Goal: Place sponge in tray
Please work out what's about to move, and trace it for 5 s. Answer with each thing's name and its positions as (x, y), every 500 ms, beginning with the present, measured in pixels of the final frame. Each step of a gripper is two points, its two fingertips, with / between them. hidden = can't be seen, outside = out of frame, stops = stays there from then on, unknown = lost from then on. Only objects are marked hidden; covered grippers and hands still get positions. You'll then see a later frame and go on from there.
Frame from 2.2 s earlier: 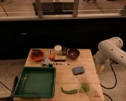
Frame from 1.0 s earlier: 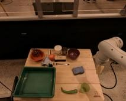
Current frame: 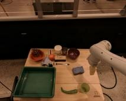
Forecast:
robot's right gripper: (92, 75)/(88, 61) (88, 75)/(83, 62) (86, 76)/(82, 63) (85, 76)/(81, 63) (85, 75)/(81, 63) (84, 75)/(81, 63) (84, 76)/(80, 64) (83, 76)/(80, 64) (83, 76)/(80, 65) stops

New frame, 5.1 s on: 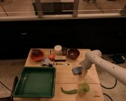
robot's right gripper: (83, 77)/(80, 65) (82, 77)/(80, 66) (82, 78)/(80, 66) (82, 78)/(80, 66) (82, 78)/(80, 66) (82, 78)/(80, 67) (82, 78)/(80, 67) (82, 78)/(80, 67) (82, 78)/(80, 67) (82, 78)/(80, 68) (82, 74)/(81, 70)

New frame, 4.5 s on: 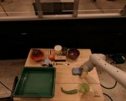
blue sponge: (78, 71) (78, 71) (78, 71) (77, 72) (76, 72) (73, 72) (71, 73) (67, 74) (64, 74) (59, 74) (55, 75)
robot's right gripper: (82, 78)/(80, 68) (82, 74)/(81, 70) (81, 73)/(81, 72) (82, 72)/(81, 70) (79, 71)/(78, 70) (77, 71)/(76, 70) (74, 72)/(74, 70) (71, 72)/(70, 70) (68, 72)/(67, 70) (63, 72)/(63, 70) (59, 71)/(58, 70)

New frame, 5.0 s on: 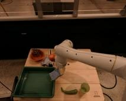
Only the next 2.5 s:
blue sponge: (55, 75) (49, 76) (44, 76) (43, 76) stops
robot's right gripper: (59, 71)/(58, 70) (52, 72)/(51, 71) (47, 73)/(46, 72) (46, 72)/(45, 71) stops

